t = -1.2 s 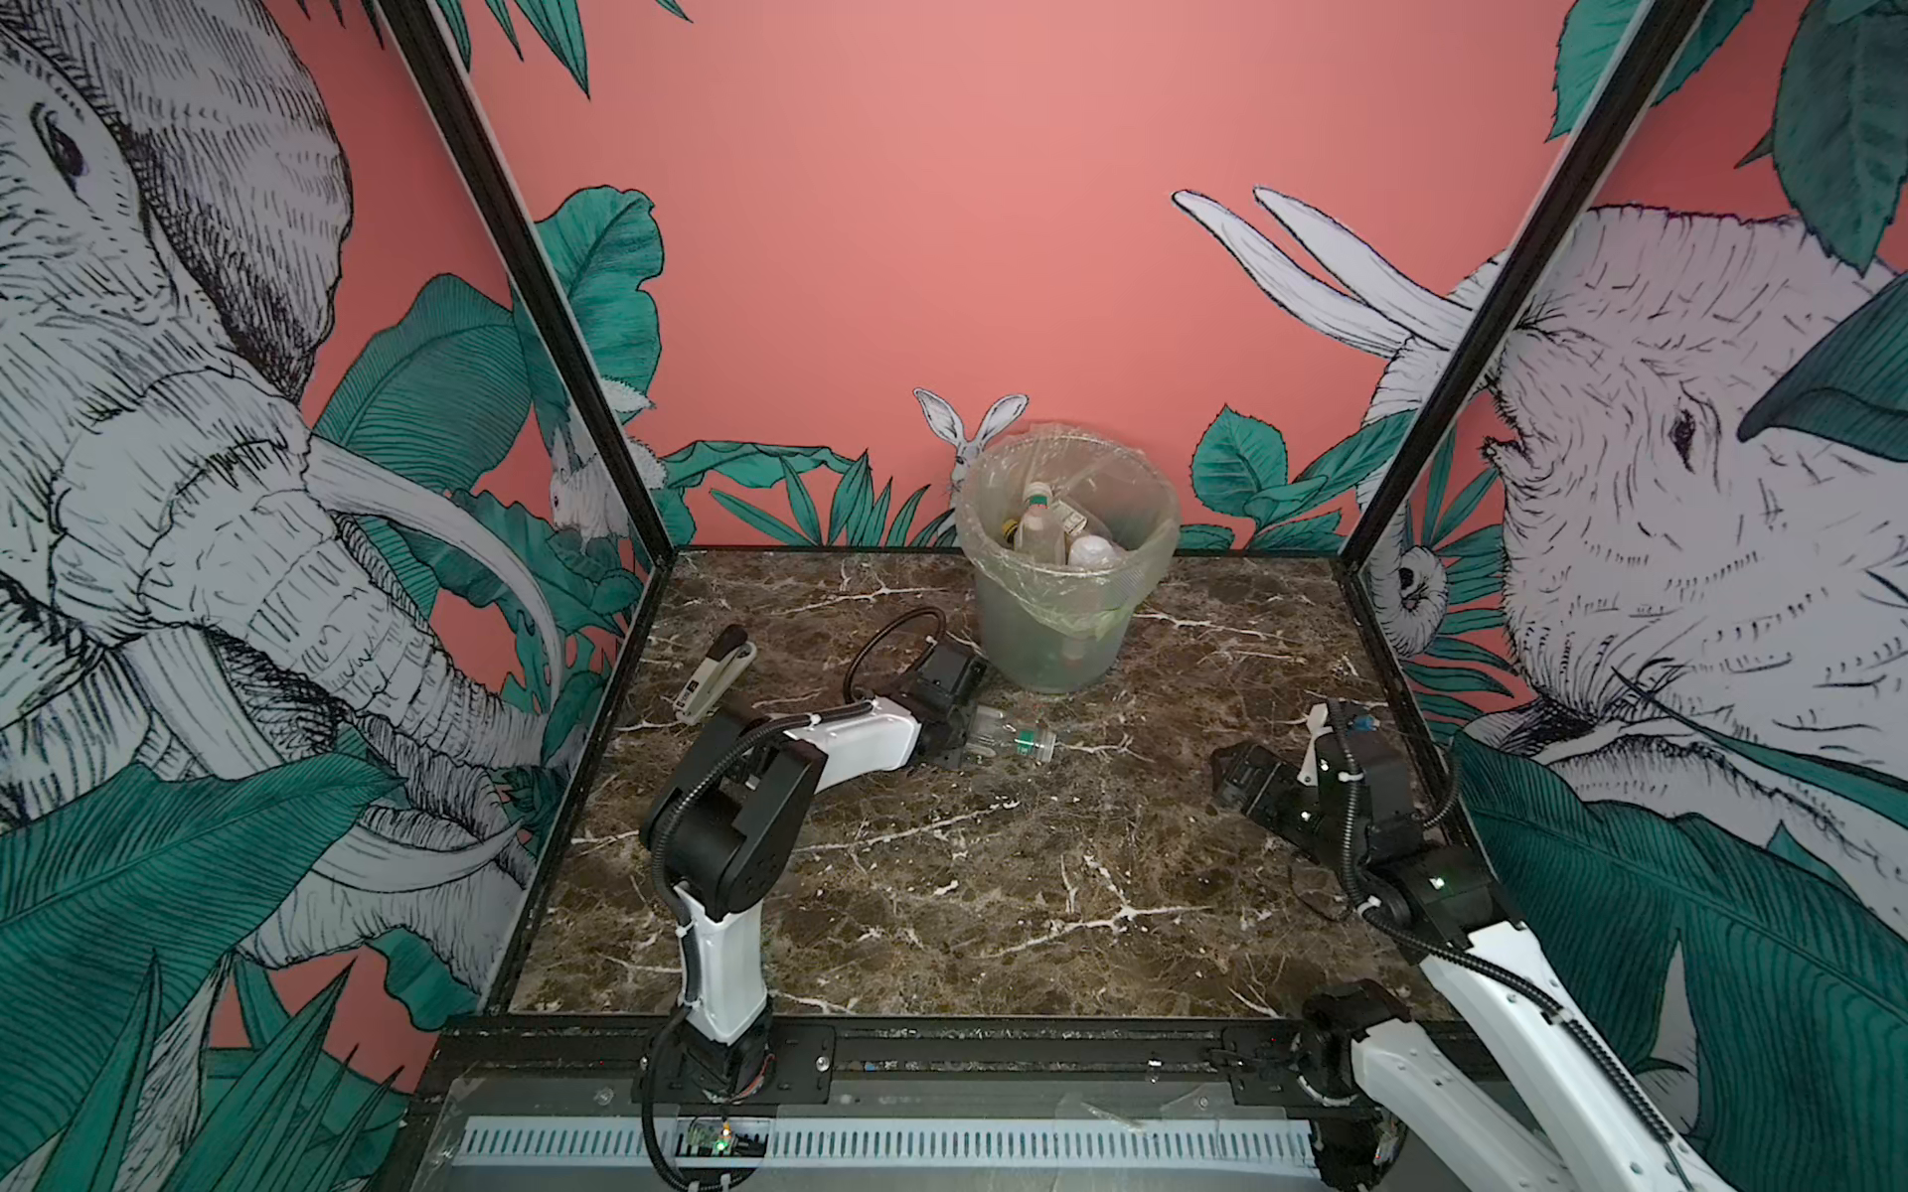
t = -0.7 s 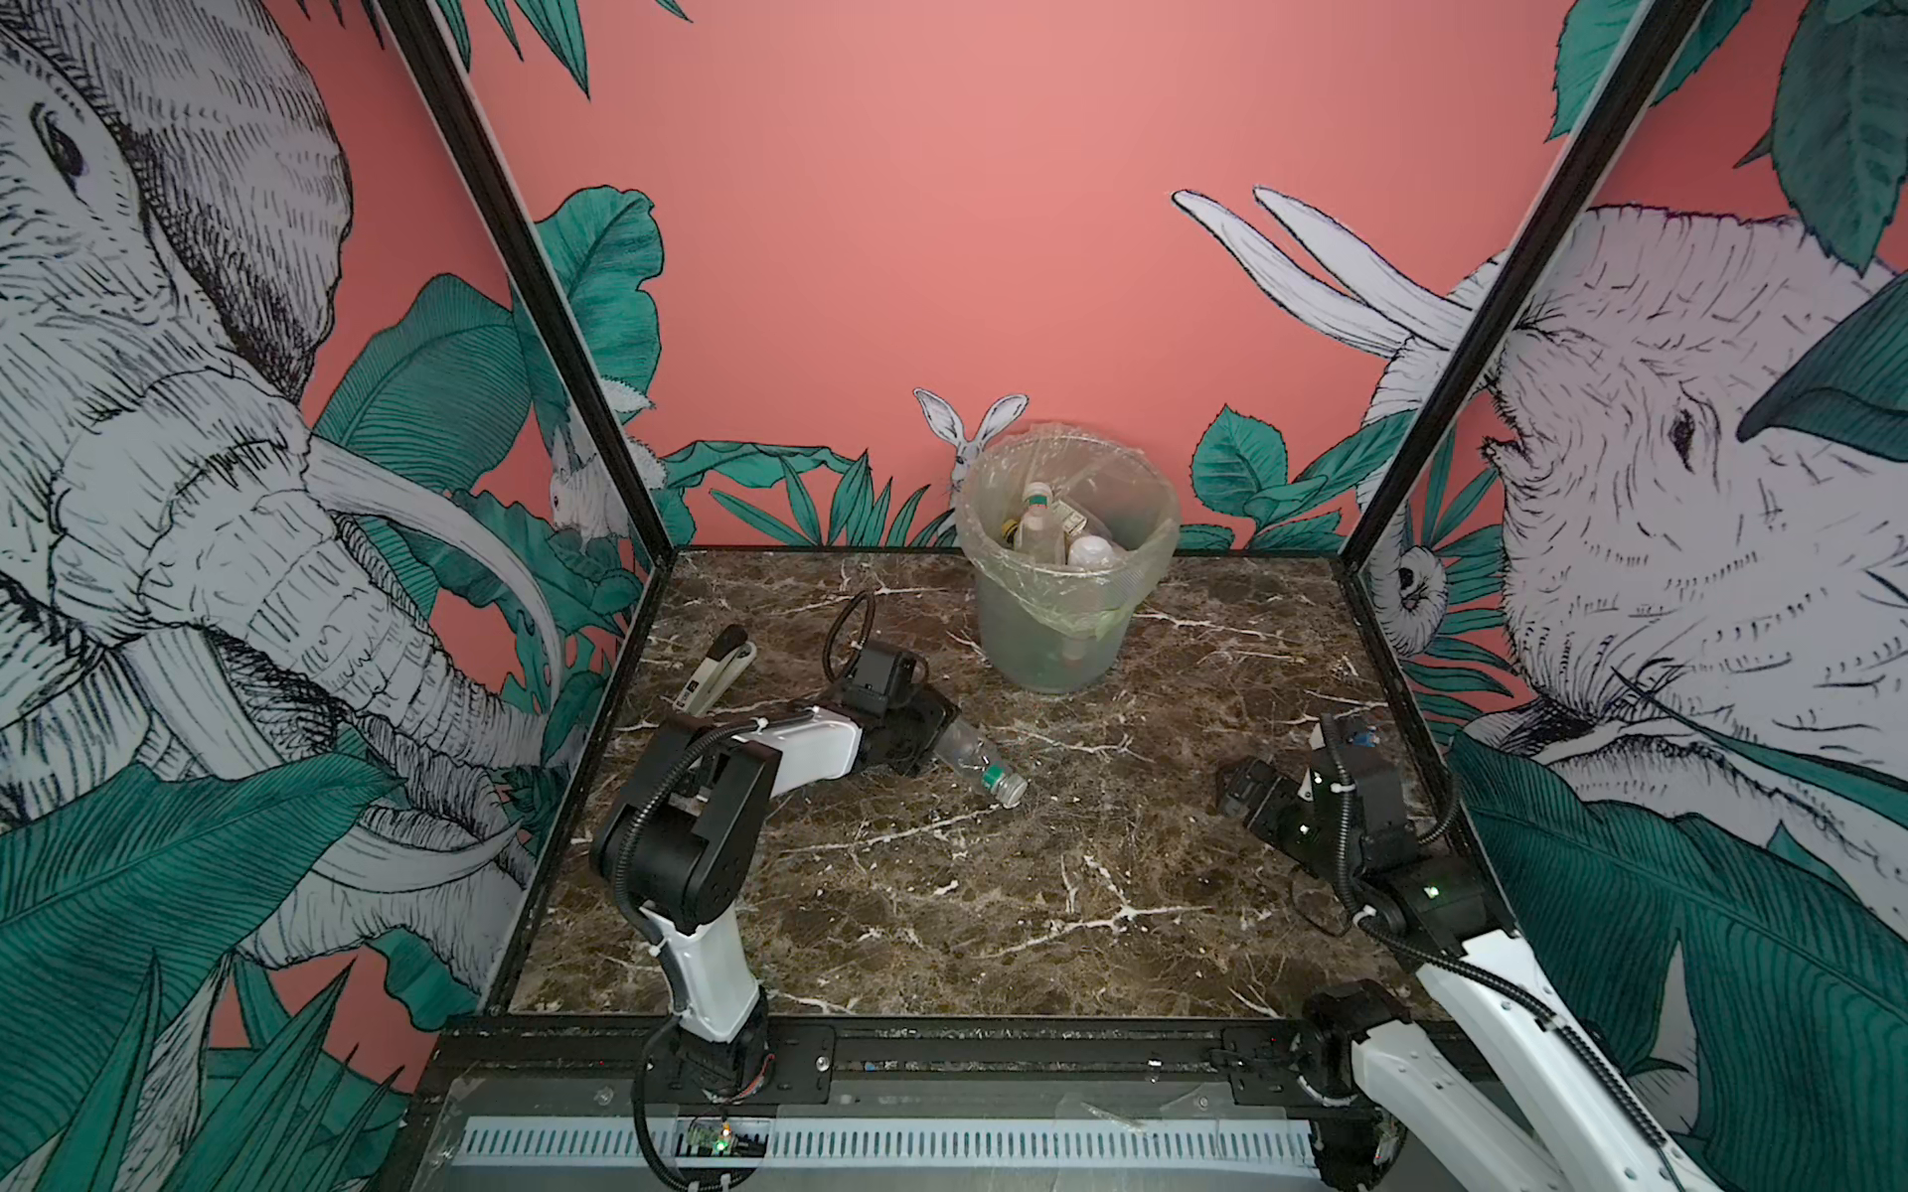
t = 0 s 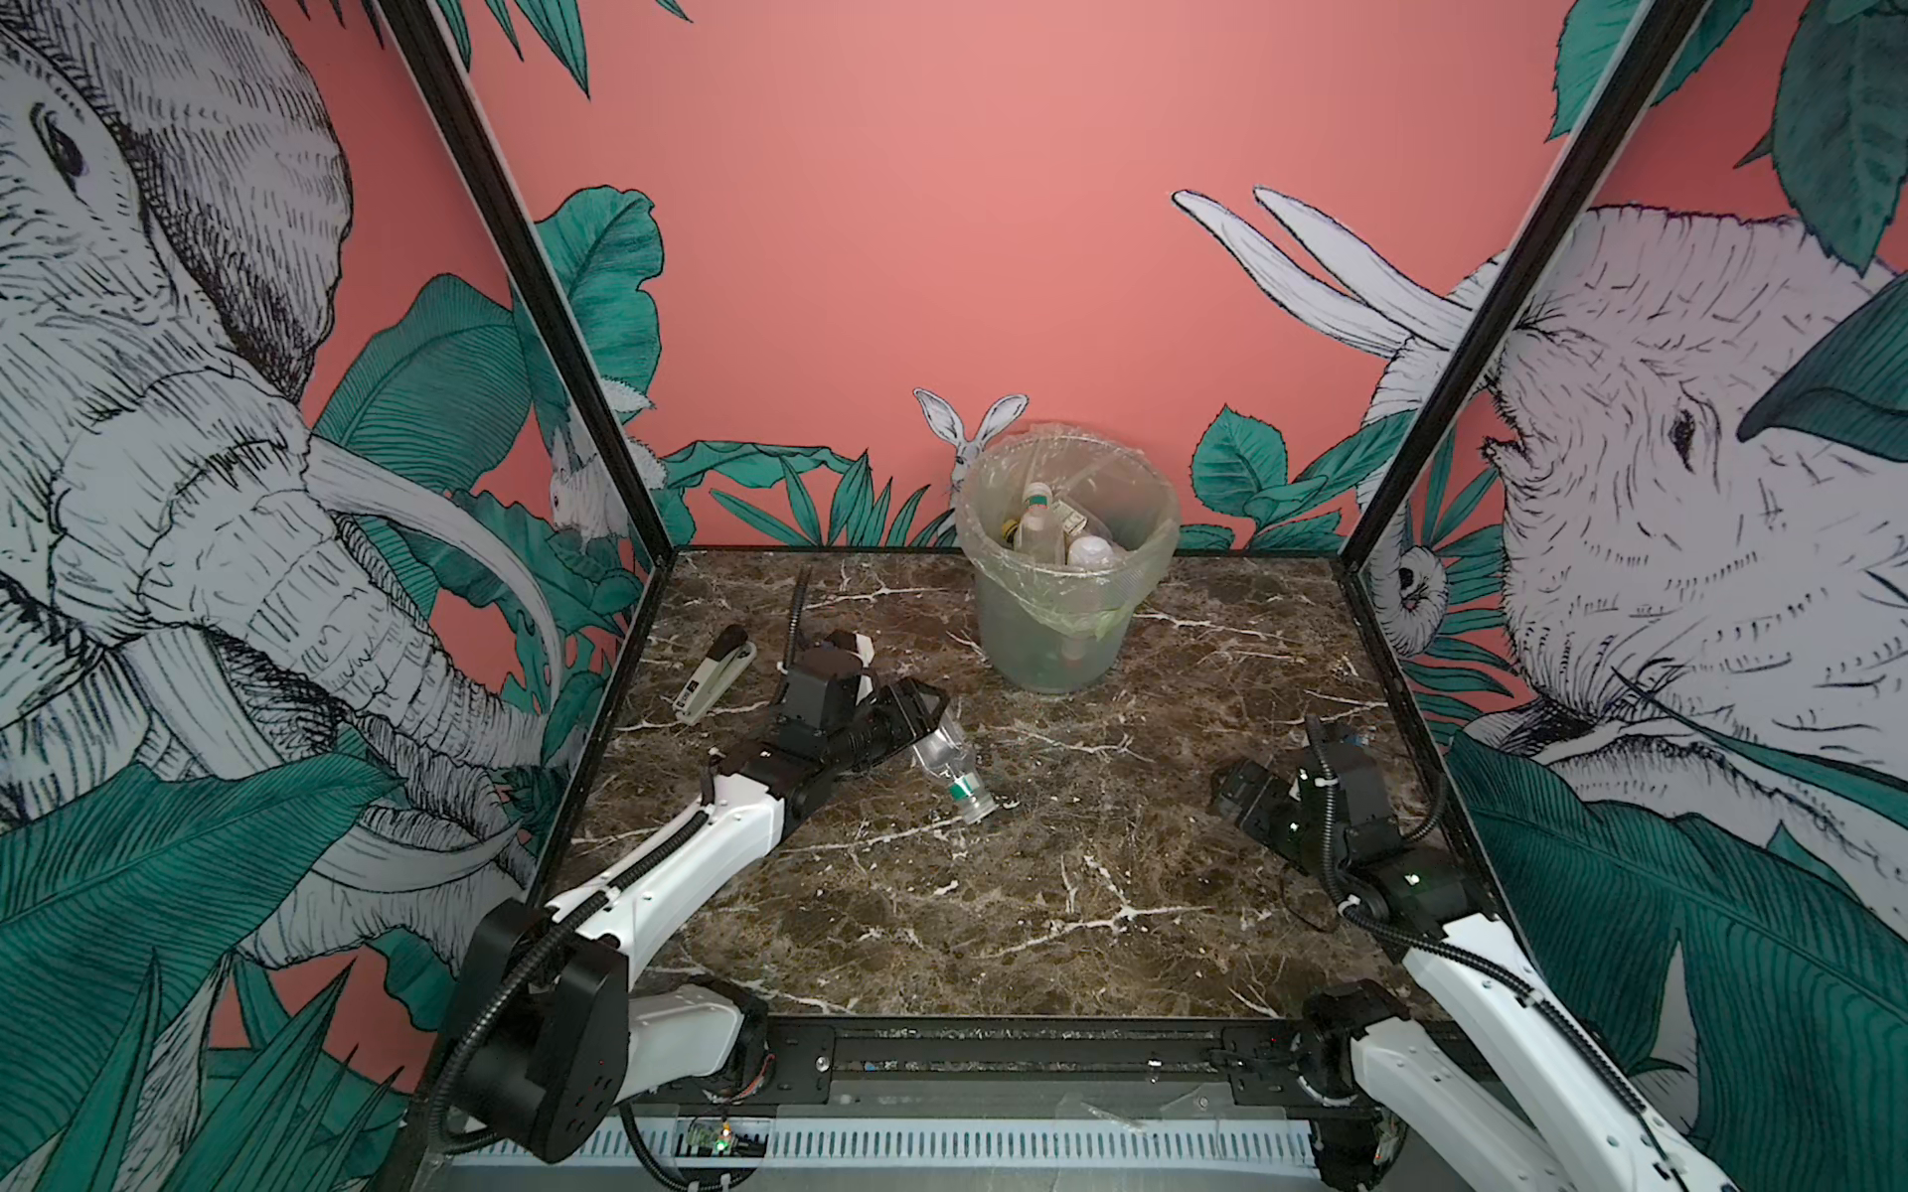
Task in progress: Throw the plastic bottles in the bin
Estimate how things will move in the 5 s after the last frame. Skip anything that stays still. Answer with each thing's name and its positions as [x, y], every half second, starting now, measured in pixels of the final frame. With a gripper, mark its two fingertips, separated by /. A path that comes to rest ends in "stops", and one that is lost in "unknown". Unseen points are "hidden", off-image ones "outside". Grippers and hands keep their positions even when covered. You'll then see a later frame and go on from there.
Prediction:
clear plastic bottle with green label: [951, 766] [983, 688] [1053, 489] [1067, 519] stops
robot's left gripper: [913, 718]/[946, 698] [936, 658]/[966, 635] [1015, 442]/[1048, 403] [953, 388]/[1006, 344] [852, 528]/[922, 505] [763, 611]/[849, 605] [722, 683]/[804, 682] [716, 714]/[791, 710] [728, 708]/[799, 707] [738, 703]/[807, 707] [738, 696]/[807, 700]
robot's right gripper: [1217, 775]/[1282, 817] [1215, 772]/[1282, 813] [1222, 765]/[1288, 806] [1233, 765]/[1300, 807] [1231, 758]/[1305, 792] [1243, 750]/[1325, 773] [1266, 749]/[1354, 768] [1271, 755]/[1359, 773] [1257, 752]/[1339, 767] [1258, 723]/[1339, 736] [1242, 706]/[1318, 712]

